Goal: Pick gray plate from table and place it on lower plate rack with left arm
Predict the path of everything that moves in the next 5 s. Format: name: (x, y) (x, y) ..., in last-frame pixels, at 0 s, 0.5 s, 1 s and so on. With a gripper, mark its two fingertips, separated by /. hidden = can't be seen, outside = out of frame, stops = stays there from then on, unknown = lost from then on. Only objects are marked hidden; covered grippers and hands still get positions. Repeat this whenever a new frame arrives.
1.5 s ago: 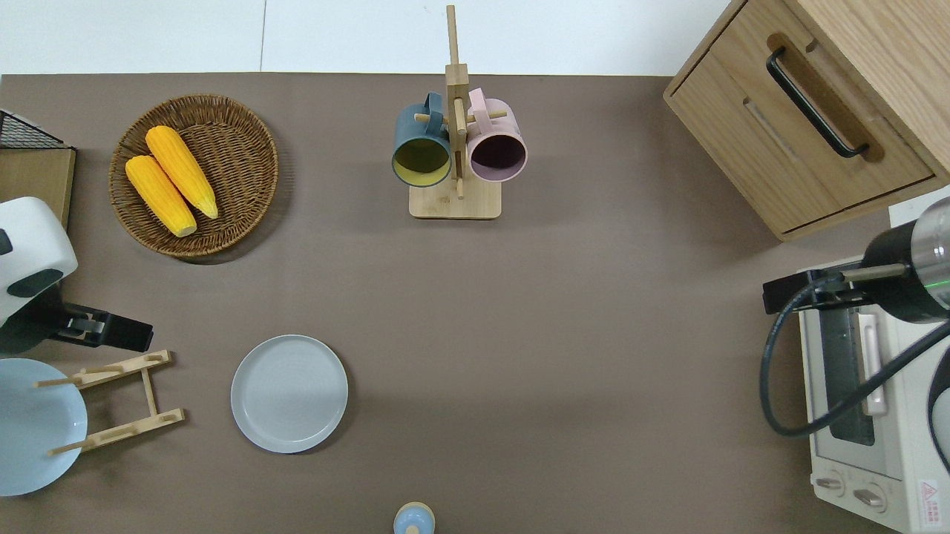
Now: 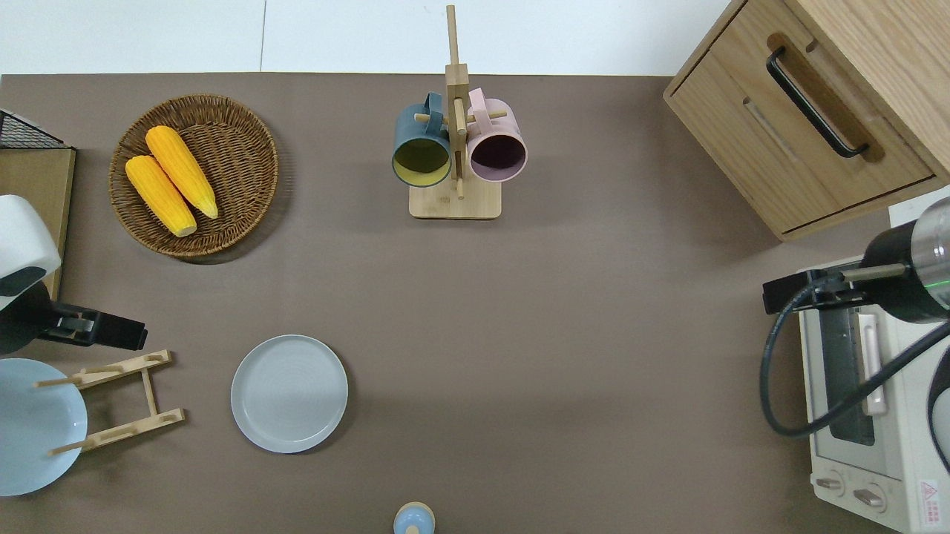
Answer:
left gripper: (145, 335)/(141, 338) (157, 337)/(152, 340) (168, 340)/(163, 343) (184, 346)/(180, 349) (215, 366)/(212, 368) (232, 380)/(230, 381) (245, 389)/(243, 391) (254, 395)/(252, 396) (260, 400)/(259, 400) (266, 400)/(263, 400) (271, 400)/(268, 400)

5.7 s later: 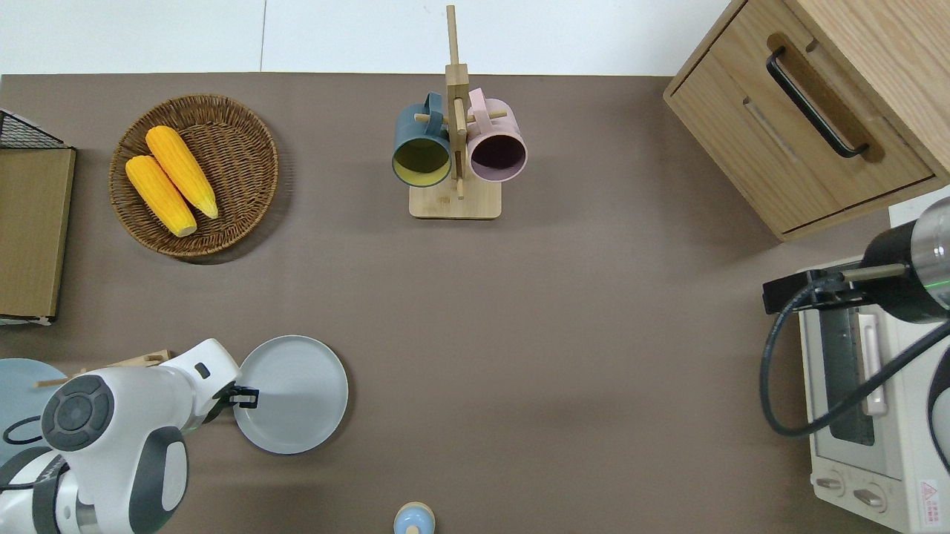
gray plate: (289, 395) (288, 395) (284, 397) (265, 394) (244, 391) (217, 391) (169, 402) (117, 413) (89, 415) (61, 417) (53, 416)
left gripper: (257, 398)/(260, 398) (254, 399)/(257, 399) (245, 399)/(248, 399) (218, 393)/(221, 394) (189, 387)/(192, 388) (155, 384)/(158, 386) (109, 392)/(112, 393) (67, 400)/(70, 400) (43, 397)/(45, 398) (18, 394)/(21, 396) (13, 389)/(16, 391)

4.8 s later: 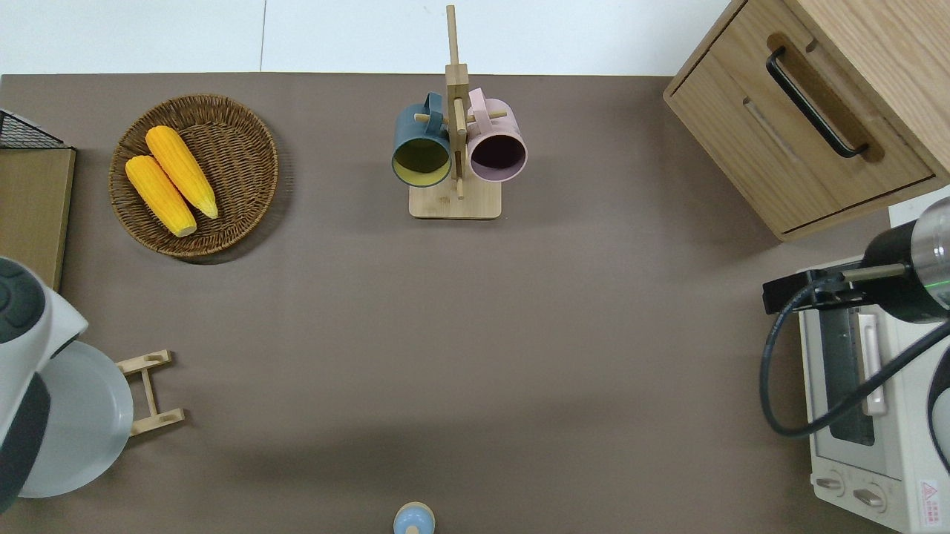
gray plate: (49, 417) (57, 415) (62, 414) (78, 412) (94, 410) (104, 408) stops
left gripper: (7, 392)/(10, 393) (20, 386)/(23, 388) (32, 382)/(35, 385) (52, 379)/(55, 382) (72, 376)/(75, 379) (86, 371)/(86, 377) (101, 363)/(94, 373) (139, 344)/(130, 355) (177, 325)/(166, 336) (189, 328)/(178, 338) (174, 353)/(165, 359)

